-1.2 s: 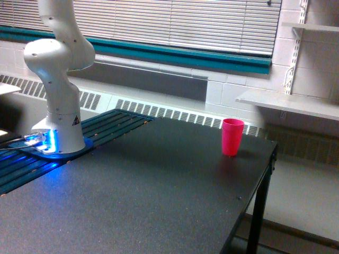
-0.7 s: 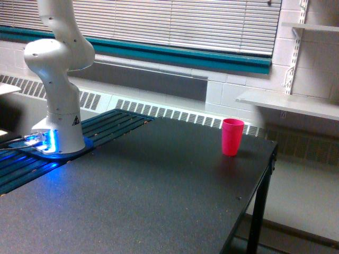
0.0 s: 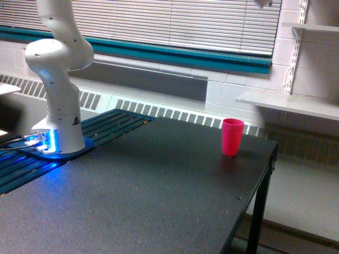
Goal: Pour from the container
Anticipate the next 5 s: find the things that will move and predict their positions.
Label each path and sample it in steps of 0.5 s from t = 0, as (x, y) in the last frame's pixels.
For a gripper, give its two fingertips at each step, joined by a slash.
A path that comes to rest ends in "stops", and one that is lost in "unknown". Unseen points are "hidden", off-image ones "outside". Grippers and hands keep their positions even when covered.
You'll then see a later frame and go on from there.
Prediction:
clear plastic cup: (268, 1) (260, 22) (252, 44) (243, 65) (233, 78) (226, 88) (219, 99) (216, 104) (217, 106) (219, 109) (221, 107)
small colourful beads: (262, 2) (252, 27) (242, 52) (232, 74) (223, 87) (216, 96) (209, 105) (207, 109) (209, 112) (211, 113) (212, 112)
gripper: outside (266, 18)/(265, 19) (253, 46)/(252, 47) (240, 70)/(239, 71) (232, 82)/(231, 82) (223, 94)/(222, 94) (218, 101)/(217, 101) (214, 107)/(213, 107) (216, 109)/(215, 109) (218, 111)/(216, 111) (219, 110)/(218, 110)

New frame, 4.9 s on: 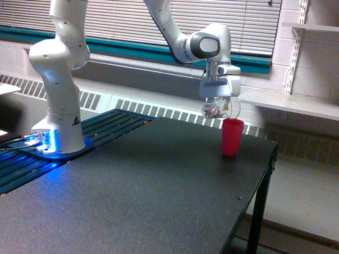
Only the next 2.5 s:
small colourful beads: (212, 112) (213, 112) (220, 112) (228, 115) hidden hidden

